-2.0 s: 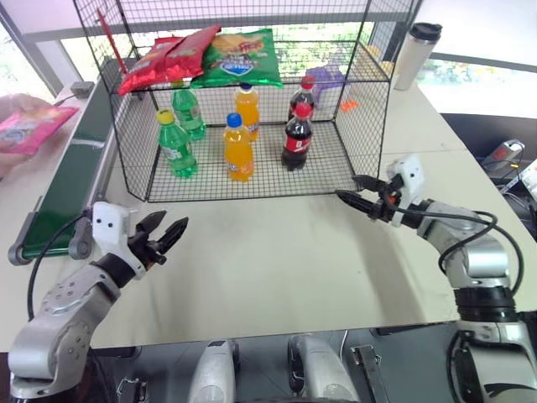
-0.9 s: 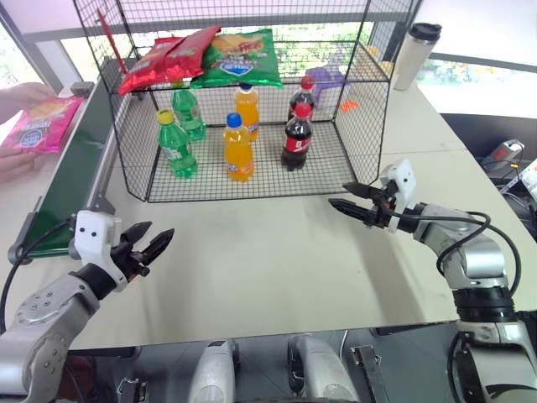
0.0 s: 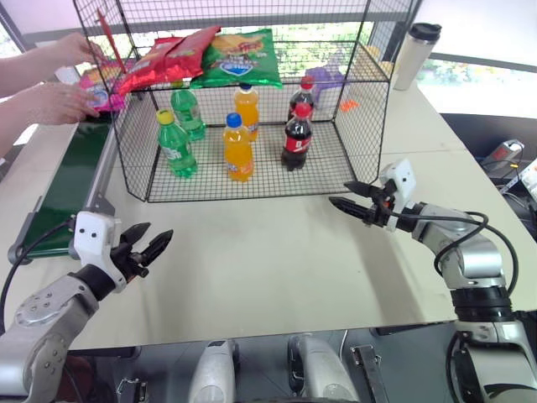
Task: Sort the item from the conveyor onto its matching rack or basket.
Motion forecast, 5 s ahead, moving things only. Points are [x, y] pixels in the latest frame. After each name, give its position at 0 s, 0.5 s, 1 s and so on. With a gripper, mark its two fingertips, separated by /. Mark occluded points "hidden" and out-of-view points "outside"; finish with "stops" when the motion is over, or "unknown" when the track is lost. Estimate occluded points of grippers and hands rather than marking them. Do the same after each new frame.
pink chip bag: [106, 86] [91, 116] [77, 146] [65, 176] [55, 207] [55, 209] [55, 211] [54, 209] [55, 205] [51, 196] [50, 191]
left gripper: [151, 222]/[173, 230] [150, 225]/[173, 233] [92, 246]/[95, 242] [41, 286]/[14, 267] [34, 282]/[4, 264] [46, 272]/[19, 253] [58, 262]/[33, 242] [51, 250]/[34, 235] [35, 231]/[29, 222] [48, 225]/[44, 219] [44, 211]/[40, 206]
right gripper: [343, 184]/[328, 198] [340, 183]/[326, 197] [290, 172]/[280, 190] [237, 171]/[230, 196] [249, 174]/[241, 195] [253, 174]/[244, 195] [258, 174]/[248, 196] stops

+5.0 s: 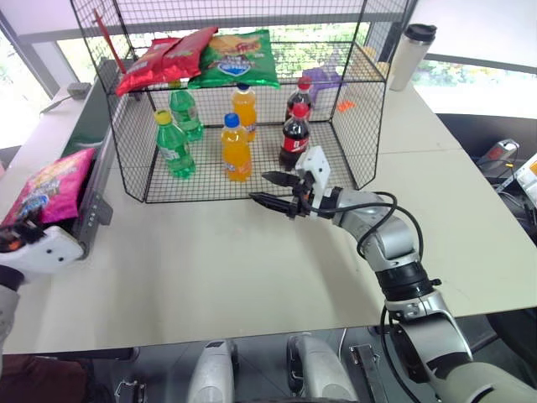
pink chip bag: [50, 191] hidden [74, 110] [170, 96] [201, 112] [222, 118] [428, 21] [349, 31] [326, 39] [318, 38] [308, 46]
left gripper: [44, 211]/[40, 206] outside outside [109, 91]/[113, 97] [143, 102]/[147, 107] [119, 88]/[141, 115] [140, 120]/[156, 136] [175, 130]/[193, 143] [175, 133]/[194, 145] [176, 138]/[196, 148] [177, 139]/[197, 149]
right gripper: [261, 175]/[248, 194] [271, 163]/[260, 180] [277, 142]/[270, 158] [277, 116]/[267, 137] [250, 132]/[243, 138] [260, 138]/[254, 143] [430, 24]/[424, 27] [364, 43]/[367, 37] [337, 46]/[337, 40] [329, 46]/[337, 29] [319, 53]/[336, 21]

